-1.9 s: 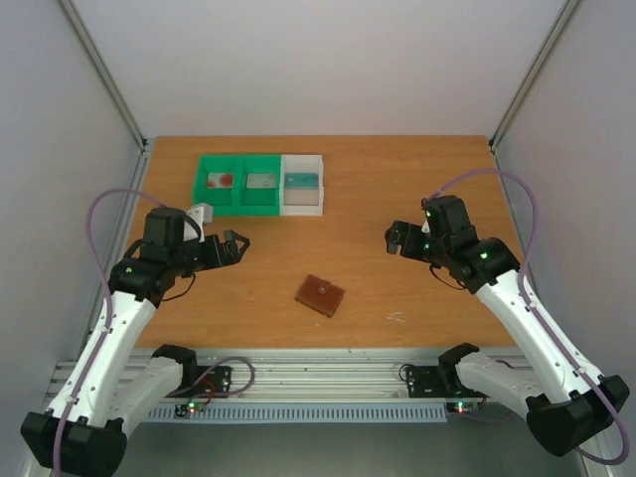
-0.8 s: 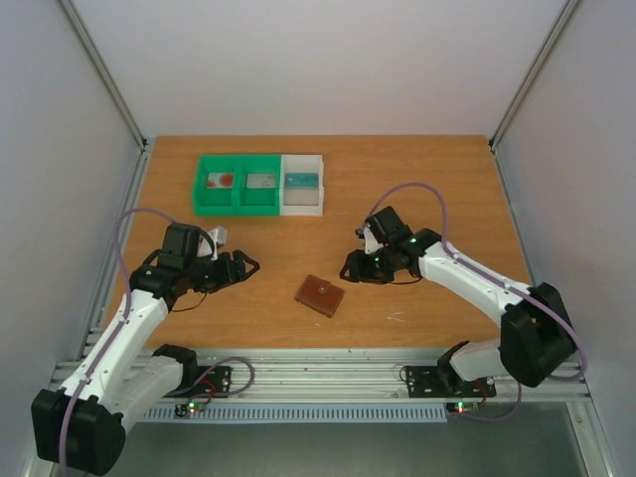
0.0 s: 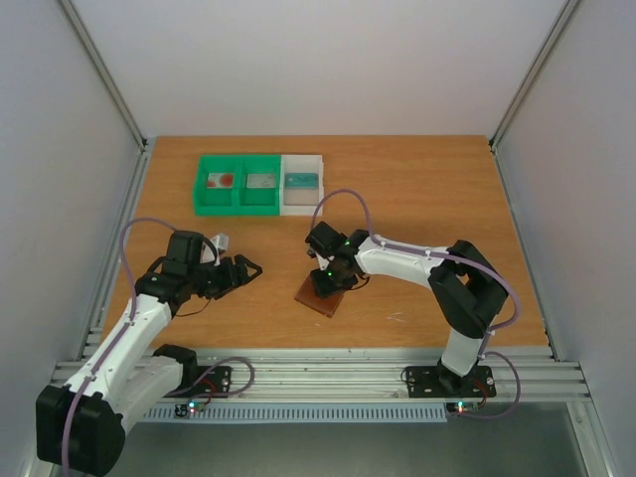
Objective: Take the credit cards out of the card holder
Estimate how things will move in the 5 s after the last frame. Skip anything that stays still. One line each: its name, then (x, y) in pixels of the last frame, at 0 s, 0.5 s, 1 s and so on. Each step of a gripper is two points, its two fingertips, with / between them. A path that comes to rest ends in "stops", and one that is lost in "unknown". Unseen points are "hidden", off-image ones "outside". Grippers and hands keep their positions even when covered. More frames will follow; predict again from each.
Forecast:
brown leather card holder: (320, 295) (320, 295) (321, 294) (320, 290) (307, 284) (284, 282) (282, 283) (280, 284) (279, 292) (295, 293) (300, 290)
robot's left gripper: (242, 281)/(261, 270) (242, 282)/(261, 271) (243, 280)/(261, 269) (244, 280)/(262, 269) (248, 283)/(264, 272) (261, 284)/(272, 272) (270, 273)/(271, 272) (270, 277)/(272, 276) (270, 285)/(272, 283) (263, 288)/(274, 277) (261, 286)/(274, 274)
robot's right gripper: (317, 294)/(328, 290) (318, 295)/(328, 290) (323, 292)/(329, 288) (326, 287)/(326, 287) (315, 284)/(315, 284) (290, 282)/(290, 282) (285, 283)/(285, 283) (291, 285)/(291, 285) (301, 289)/(301, 289) (313, 288)/(313, 288) (311, 286)/(311, 286)

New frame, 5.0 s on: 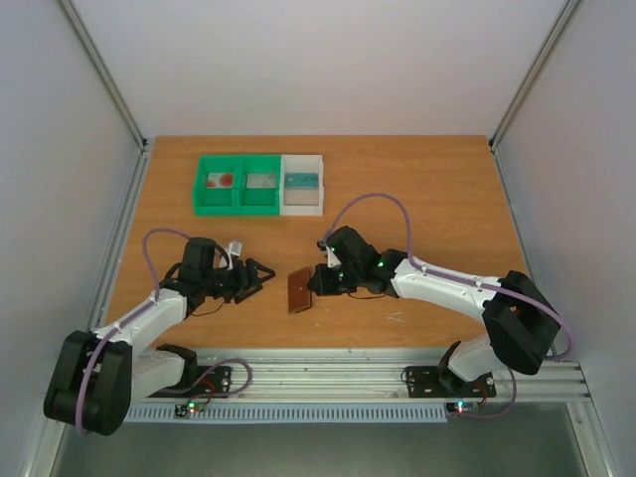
brown leather card holder: (300, 290) (291, 290) (283, 292) (289, 292) (294, 293) (300, 296) (304, 297) (307, 298) stops
white card with red circles: hidden hidden hidden hidden (291, 292) (298, 295) (302, 296) stops
robot's left gripper: (262, 286)/(274, 273) (268, 285)/(279, 272) (270, 287)/(278, 277) (272, 286)/(273, 284) (276, 288)/(276, 288) (284, 291)/(285, 290) (285, 289)/(285, 289) (284, 290)/(286, 288) (272, 291)/(280, 285) (287, 285)/(292, 282) (297, 290)/(301, 288)
robot's right gripper: (309, 286)/(309, 286) (292, 283)/(292, 283) (288, 281)/(288, 281) (308, 287)/(308, 287) (312, 282)/(323, 282) (299, 285)/(313, 285) (308, 296)/(319, 295) (326, 296)/(329, 295) (330, 298)/(330, 298) (326, 290)/(326, 290) (333, 297)/(339, 295)

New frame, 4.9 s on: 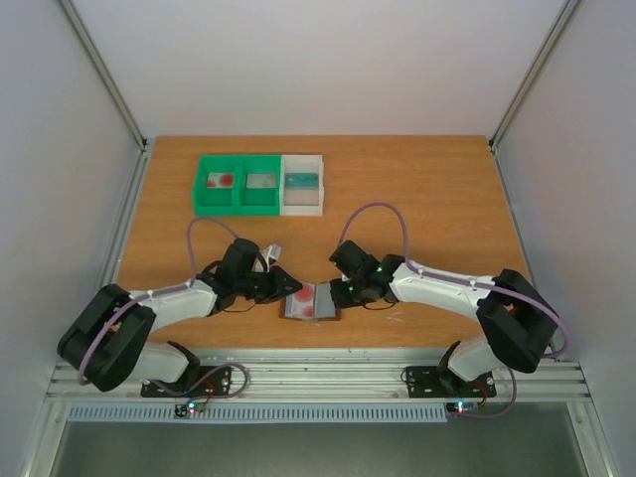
white card with red circles: (303, 300) (297, 299) (301, 300) (306, 300) (313, 302) (315, 299) (316, 298) (315, 298) (306, 301) stops
robot's left gripper: (298, 288)/(301, 286) (297, 293)/(300, 292) (316, 295)/(319, 293) (315, 289)/(318, 288) (299, 293)/(302, 293) (302, 295)/(303, 295) (299, 286)/(299, 286) (287, 278)/(292, 278) (286, 301)/(291, 299) stops
robot's right gripper: (334, 299)/(340, 298) (311, 284)/(318, 283) (304, 290)/(311, 289) (320, 303)/(324, 302) (324, 303)/(329, 303) (326, 290)/(332, 289) (335, 296)/(340, 296) (332, 305)/(337, 306) (320, 315)/(325, 316) (308, 291)/(316, 291) (310, 287)/(318, 285)

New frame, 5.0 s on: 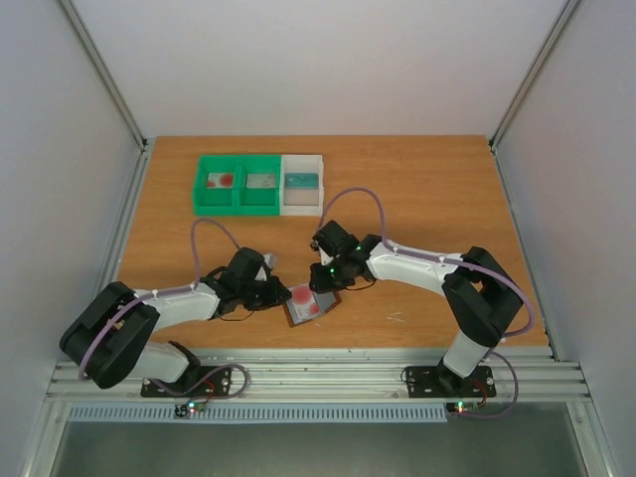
white card with red circles: (304, 301) (308, 298) (309, 298) (310, 298) (311, 298) (312, 297) (313, 297) (319, 294) (326, 292) (330, 289) (325, 277)
robot's left gripper: (286, 296)/(290, 294) (290, 286)/(295, 285) (291, 294)/(297, 292) (294, 295)/(296, 294) (293, 294)/(296, 293) (293, 294)/(296, 293) (294, 293)/(297, 293) (294, 292)/(297, 291) (294, 293)/(298, 291) (295, 290)/(307, 285) (308, 282)/(316, 275)
robot's right gripper: (311, 287)/(319, 286) (329, 301)/(335, 301) (316, 295)/(322, 296) (316, 298)/(321, 298) (320, 297)/(322, 298) (321, 295)/(326, 295) (318, 294)/(322, 295) (328, 292)/(328, 292) (333, 290)/(333, 290) (338, 287)/(338, 287) (332, 274)/(332, 274)

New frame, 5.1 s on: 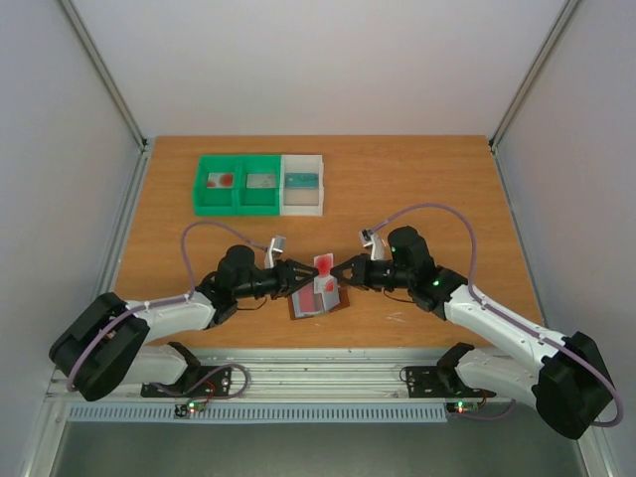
white card with red circles: (324, 273) (325, 273) (328, 286) (327, 301) (326, 304) (325, 291) (321, 270) (315, 242) (316, 234) (315, 234) (299, 236)
robot's left gripper: (313, 276)/(317, 272) (316, 268)/(316, 268) (320, 276)/(320, 276) (319, 296)/(319, 296) (321, 301)/(321, 301) (315, 288)/(320, 288) (282, 263)/(291, 261) (287, 261)/(293, 255) (303, 241)/(303, 241) (301, 240)/(301, 240) (293, 244)/(293, 244)
robot's right gripper: (332, 271)/(332, 271) (334, 274)/(336, 275) (341, 269)/(352, 265) (336, 285)/(347, 281) (331, 292)/(337, 290) (332, 290)/(332, 290) (330, 253)/(330, 253) (329, 228)/(329, 228) (331, 222)/(331, 222) (330, 222)/(332, 225) (331, 237)/(348, 242)

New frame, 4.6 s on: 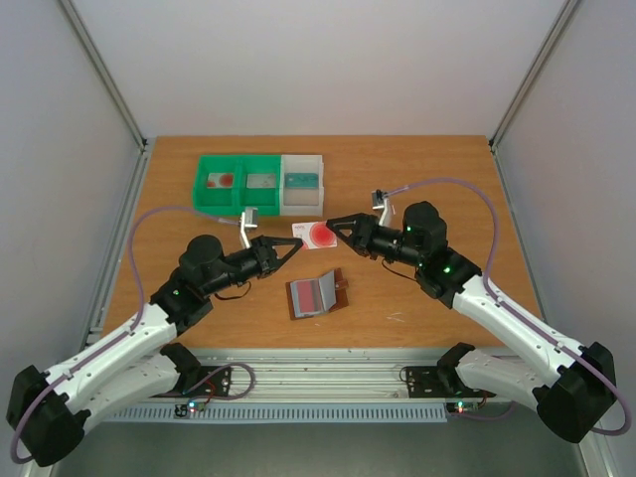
white card with red circles: (315, 235) (294, 236) (261, 215) (227, 195) (208, 181) (212, 173) (217, 172) (220, 173) (221, 173) (221, 175) (221, 179)
robot's left gripper: (300, 241)/(300, 241) (284, 243)/(284, 243) (250, 219)/(250, 219) (209, 191)/(209, 191) (202, 182)/(202, 182) (205, 171)/(205, 171) (208, 169)/(208, 169) (214, 170)/(215, 170) (212, 171)/(214, 170) (209, 166)/(214, 163) (202, 161)/(214, 153)
robot's right gripper: (328, 223)/(333, 228) (334, 241)/(352, 245) (339, 257)/(360, 257) (341, 258)/(363, 257) (342, 250)/(366, 248) (337, 245)/(364, 243) (332, 242)/(360, 242) (328, 240)/(356, 241) (327, 238)/(355, 239) (328, 236)/(357, 237) (331, 237)/(360, 237)

